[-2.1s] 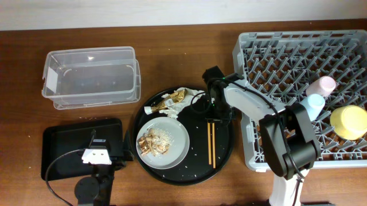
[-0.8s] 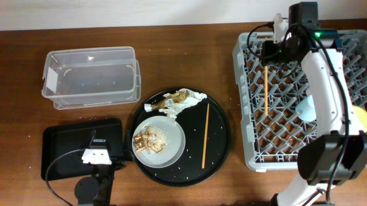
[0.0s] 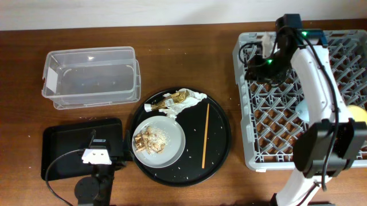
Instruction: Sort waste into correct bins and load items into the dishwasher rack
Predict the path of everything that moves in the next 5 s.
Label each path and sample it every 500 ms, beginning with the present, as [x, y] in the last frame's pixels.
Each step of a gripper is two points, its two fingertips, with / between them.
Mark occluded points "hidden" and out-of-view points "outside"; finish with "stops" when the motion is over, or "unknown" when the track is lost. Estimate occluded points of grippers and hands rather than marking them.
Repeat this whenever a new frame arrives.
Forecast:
wooden chopstick: [205, 136] [205, 136] [205, 136] [206, 136] [216, 127] [247, 76] [253, 76] [250, 77] stops
robot's left gripper: [94, 131]/[125, 131] [94, 131]/[125, 131] [94, 131]/[125, 131] [94, 131]/[125, 131] [95, 131]/[125, 131] [94, 131]/[125, 131] [95, 131]/[125, 131] [94, 131]/[125, 131] [94, 131]/[125, 131] [94, 131]/[125, 131] [103, 129]/[132, 132]
robot's right gripper: [245, 79]/[257, 81] [209, 106]/[223, 106] [203, 130]/[212, 131] [204, 130]/[209, 131] [211, 130]/[211, 130] [261, 61]/[262, 61] [258, 64]/[263, 64] [255, 78]/[267, 80] [269, 104]/[295, 109] [310, 105]/[339, 124] [314, 106]/[342, 126]

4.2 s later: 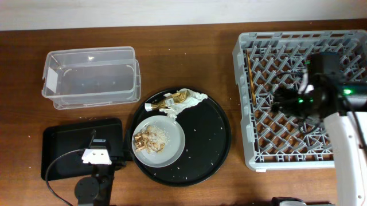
robot's left gripper: [95, 131]/[125, 131] [94, 131]/[125, 131] [134, 132]/[156, 151] [133, 130]/[155, 149] [129, 121]/[155, 128] [165, 137]/[194, 145] [174, 143]/[201, 151] [173, 141]/[201, 148] [173, 142]/[199, 147] [172, 141]/[190, 145] [178, 142]/[185, 144]
robot's right gripper: [276, 106]/[308, 116] [314, 106]/[343, 126] stops

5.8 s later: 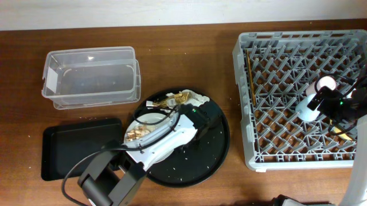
light grey plate: [151, 139] [136, 133] [119, 134] [101, 134] [84, 134] [84, 135] [83, 134] [81, 131] [83, 131] [96, 136] [125, 132]
pile of food scraps: [142, 136] [125, 131] [109, 134] [93, 138] [77, 141] [77, 146] [78, 150] [80, 153] stops
robot's left gripper: [175, 141]/[175, 141] [163, 133]/[163, 133] [130, 117]/[130, 117] [113, 112]/[113, 112] [97, 110]/[97, 110] [91, 112]/[91, 112] [82, 110]/[82, 110] [70, 110]/[70, 110] [70, 109]/[70, 109] [84, 118]/[84, 118] [132, 118]/[132, 118]

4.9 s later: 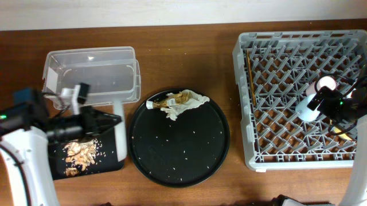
light grey plate: [120, 130] [143, 137] [167, 144] [181, 149] stops
robot's left gripper: [119, 118]/[119, 118] [180, 131]/[180, 131] [204, 147]/[204, 147] [197, 148]/[213, 150] [200, 142]/[216, 144] [202, 135]/[219, 139] [194, 114]/[222, 122] [173, 84]/[201, 89] [176, 90]/[200, 100] [176, 90]/[201, 101] [176, 88]/[198, 99]

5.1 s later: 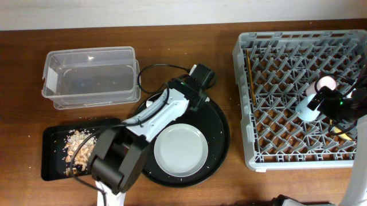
gold wrapper: [169, 101] [169, 101] [168, 101] [168, 101] [168, 101] [168, 101] hidden hidden hidden hidden [161, 70]
crumpled white napkin: [185, 103] [185, 103] [185, 103] hidden hidden [185, 103] [185, 103] [184, 103] [183, 101] [181, 97] hidden
robot's left gripper: [174, 89]/[195, 100] [176, 96]/[190, 103] [182, 100]/[182, 100] [184, 100]/[185, 100] [178, 84]/[202, 95] [171, 88]/[190, 96] [178, 93]/[182, 95] [180, 95]/[180, 95] [182, 89]/[182, 89] [180, 85]/[180, 85] [175, 85]/[175, 85]

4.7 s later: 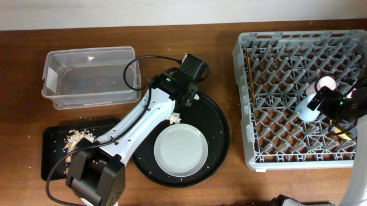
gold wrapper: hidden [161, 70] [115, 44] [86, 59] hidden hidden [93, 88] stops
crumpled white napkin: [181, 96] hidden hidden [114, 60] [115, 73] [115, 76] stops
small white tissue scrap: [171, 118] [171, 118] [171, 118] [171, 118] [171, 118] [171, 118] [171, 118] [171, 118] [171, 118] [171, 118] [174, 106]
robot's left gripper: [178, 88]/[178, 88] [163, 64]/[163, 64] [118, 35]/[118, 35] [103, 38]/[103, 38] [100, 43]/[118, 57] [90, 28]/[116, 45] [165, 74]/[184, 96] [162, 91]/[190, 97] [164, 107]/[185, 102] [164, 116]/[179, 112] [172, 114]/[172, 114]

